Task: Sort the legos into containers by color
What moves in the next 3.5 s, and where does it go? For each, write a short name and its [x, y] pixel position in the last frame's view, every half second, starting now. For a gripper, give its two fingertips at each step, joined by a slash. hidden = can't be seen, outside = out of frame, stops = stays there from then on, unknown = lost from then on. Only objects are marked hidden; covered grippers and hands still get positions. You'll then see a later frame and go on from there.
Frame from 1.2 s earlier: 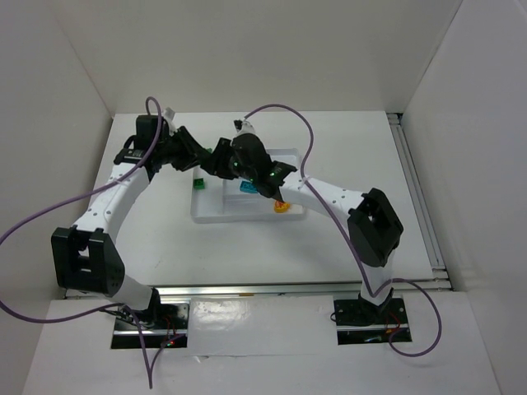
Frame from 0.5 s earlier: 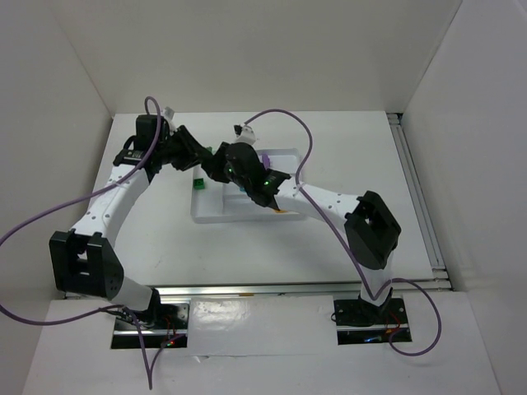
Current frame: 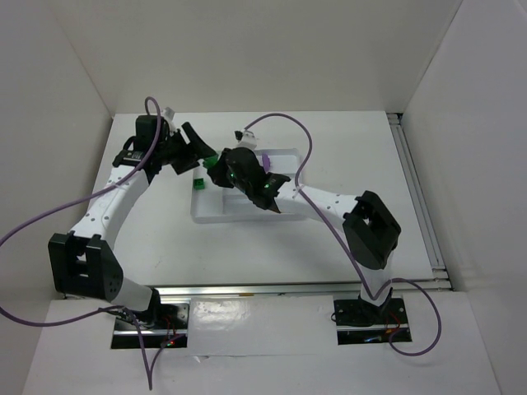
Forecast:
small green lego brick: [210, 160] [210, 164] [213, 161] [210, 161] [205, 175] [204, 188] stops
long green lego brick: [212, 163] [212, 165] [215, 164] [222, 167] [225, 161] [231, 155] [218, 157] [208, 170]
robot's left gripper: [199, 163]/[214, 152] [207, 169]/[221, 159] [210, 169]/[217, 163] [211, 170]/[217, 164] [197, 169]/[203, 164] [204, 193]/[212, 189] [180, 160]/[202, 152] [155, 162]/[176, 149]
robot's right gripper: [210, 171]/[211, 171] [211, 172]/[212, 172] [212, 173]/[213, 174] [217, 176]/[218, 176] [227, 173]/[228, 173] [228, 165]/[229, 165] [217, 167]/[218, 166] [199, 175]/[220, 171]

